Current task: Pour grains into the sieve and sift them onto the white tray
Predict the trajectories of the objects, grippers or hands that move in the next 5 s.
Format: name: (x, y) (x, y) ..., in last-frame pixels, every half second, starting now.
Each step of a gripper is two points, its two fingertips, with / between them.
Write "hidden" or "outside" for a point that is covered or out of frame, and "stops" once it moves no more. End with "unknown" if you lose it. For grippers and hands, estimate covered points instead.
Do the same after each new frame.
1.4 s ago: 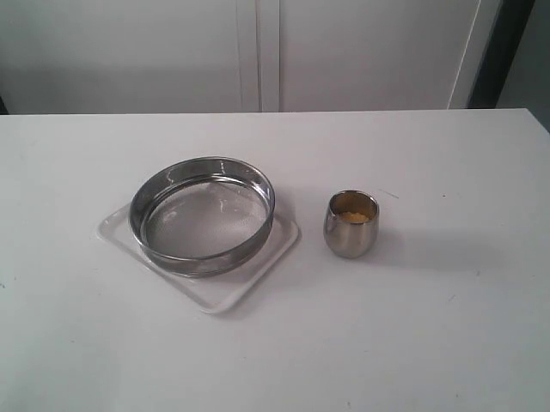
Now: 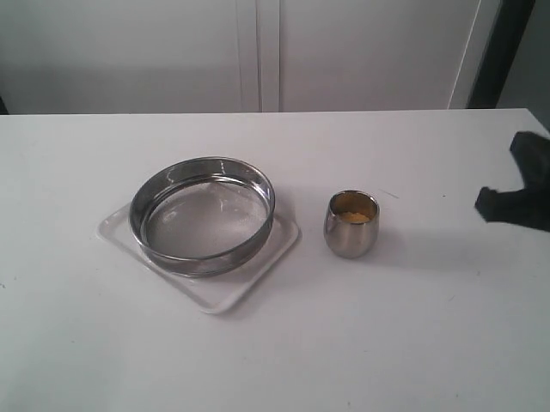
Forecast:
robot's right gripper: (516, 142)/(516, 142) (431, 247)/(431, 247) (406, 239)/(406, 238) (363, 260)/(420, 225) (331, 232)/(383, 200) (326, 235)/(376, 204) (325, 227)/(375, 196) (324, 236)/(373, 206) (319, 226)/(367, 195) (315, 230)/(362, 200) (310, 233)/(357, 203)

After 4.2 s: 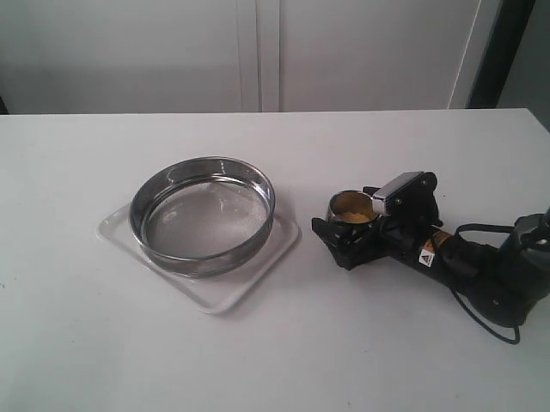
small steel cup: (351, 224) (348, 221) (348, 219) (350, 216) (352, 215) (356, 217) (357, 204) (354, 168) (351, 133) (329, 99) (299, 92)
robot's right gripper: (318, 225)/(366, 193) (309, 236)/(355, 205) (317, 227)/(359, 203) (322, 225)/(357, 205) (322, 224)/(358, 205) (323, 224)/(359, 204) (335, 230)/(373, 211) (345, 208)/(388, 187) (314, 145)/(359, 125) (300, 106)/(347, 89) (267, 110)/(313, 88)

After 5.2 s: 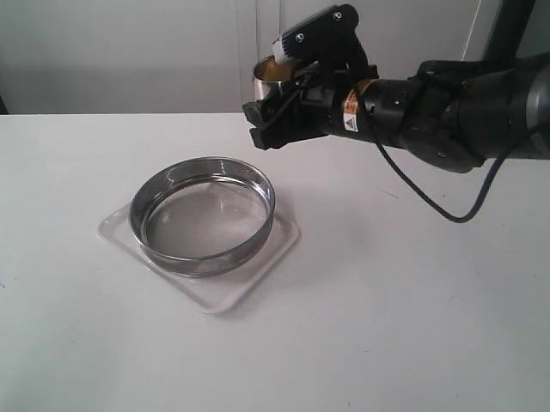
small steel cup: (284, 96) (269, 114) (255, 128) (249, 141) (248, 137) (247, 131) (244, 127) (242, 123) (241, 150) (236, 163) (229, 166)
robot's right gripper: (253, 113)/(299, 87) (240, 132)/(284, 104) (225, 143)/(266, 113) (229, 160)/(265, 123) (228, 151)/(264, 113) (217, 141)/(261, 115) (210, 142)/(254, 115) (219, 142)/(260, 109) (226, 171)/(254, 126) (224, 189)/(239, 139) (223, 190)/(225, 138)

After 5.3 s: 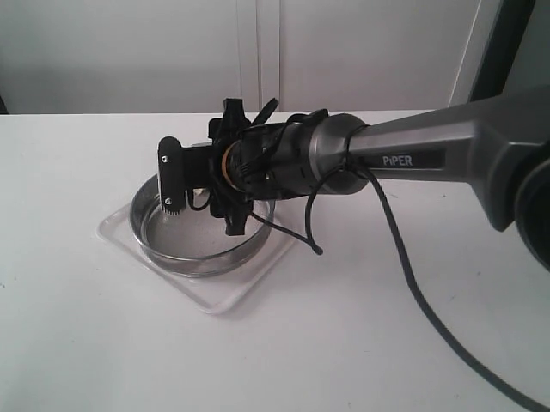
small steel cup: (225, 168) (226, 173) (224, 170) (223, 163) (229, 159) (235, 154) (228, 154) (212, 143) (207, 138) (207, 139) hidden
yellow and white grains: hidden hidden (195, 237) (198, 236) (204, 234) (208, 232) (209, 230) stops
robot's right gripper: (223, 194)/(221, 142) (232, 196)/(222, 146) (235, 185)/(215, 139) (240, 176)/(217, 131) (250, 169)/(220, 129) (260, 162)/(227, 124) (254, 159)/(215, 126) (237, 140)/(195, 108) (227, 141)/(182, 111) (227, 144)/(184, 112) (220, 158)/(209, 102)

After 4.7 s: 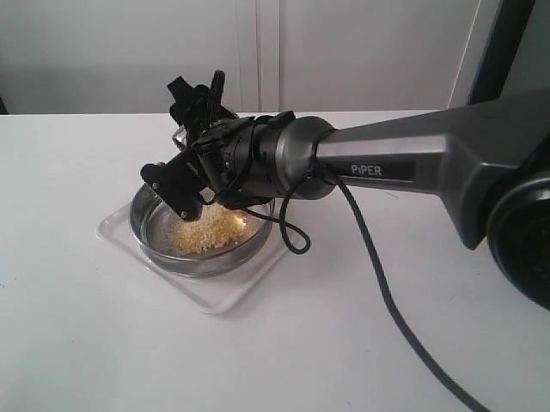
small steel cup: (208, 141) hidden hidden (233, 138) (229, 143) (243, 145) (293, 128) (330, 125) (354, 130) (380, 131) (406, 131)
robot's right gripper: (230, 151)/(195, 109) (215, 152)/(215, 93) (219, 153)/(239, 98) (216, 158)/(257, 123) (202, 160)/(250, 134) (198, 158)/(244, 144) (250, 136)/(295, 127) (288, 127)/(334, 118) (335, 136)/(381, 130) (367, 127)/(417, 122) (374, 134)/(424, 130)

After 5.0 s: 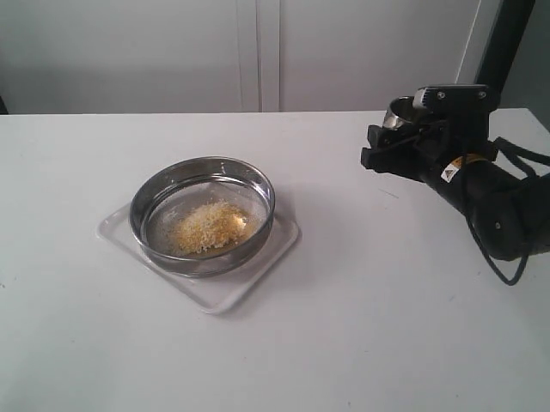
small steel cup: (406, 131) (424, 147) (442, 163) (440, 167) (438, 171) stops
robot's right gripper: (374, 134)/(424, 130) (410, 138)/(460, 136) (410, 161)/(455, 154) (406, 172)/(449, 165) (404, 183)/(450, 173) (404, 180)/(451, 170) (399, 178)/(457, 165) (409, 132)/(472, 121) (451, 97)/(488, 92) (515, 97)/(515, 97) outside

